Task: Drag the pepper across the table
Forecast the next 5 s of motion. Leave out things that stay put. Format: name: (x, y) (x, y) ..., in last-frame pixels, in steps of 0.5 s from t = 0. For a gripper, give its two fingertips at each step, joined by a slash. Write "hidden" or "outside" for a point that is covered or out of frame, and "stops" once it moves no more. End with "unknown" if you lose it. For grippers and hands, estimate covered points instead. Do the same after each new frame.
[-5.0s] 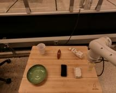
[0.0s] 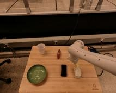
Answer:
robot's right gripper: (76, 67)/(66, 59) (75, 66)/(65, 60) (74, 66)/(63, 60) (73, 66)/(62, 60) (71, 66)/(61, 60) (70, 66)/(59, 61) (69, 67)/(58, 62) (68, 69)/(57, 65) (68, 72)/(57, 68) (67, 73)/(57, 70) (64, 74)/(60, 72)

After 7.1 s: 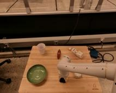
black sponge: (63, 76) (63, 75) (63, 73) stops
red pepper: (59, 54) (59, 54) (59, 54) hidden hidden hidden (59, 54) (59, 55) (59, 56) (59, 56) (59, 57)
robot's right gripper: (63, 79)/(62, 79) (65, 78)/(59, 77) (68, 76)/(56, 74) (68, 75)/(56, 72) (67, 70)/(55, 68) (65, 62)/(54, 59) (64, 57)/(53, 55) (64, 56)/(54, 55) (61, 57)/(57, 56) (58, 56)/(58, 56) (59, 59)/(59, 59)

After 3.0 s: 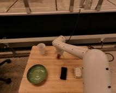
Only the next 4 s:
red pepper: (59, 54) (59, 55) (59, 56) (59, 56) (59, 57) (59, 58) (59, 59) (59, 60) (59, 60)
robot's right gripper: (64, 57)/(53, 55) (64, 56)/(54, 55) (61, 57)/(57, 56) (58, 56)/(58, 56) (59, 59)/(59, 59) (59, 59)/(58, 59) (59, 61)/(58, 61) (59, 63)/(59, 63) (59, 63)/(58, 63)

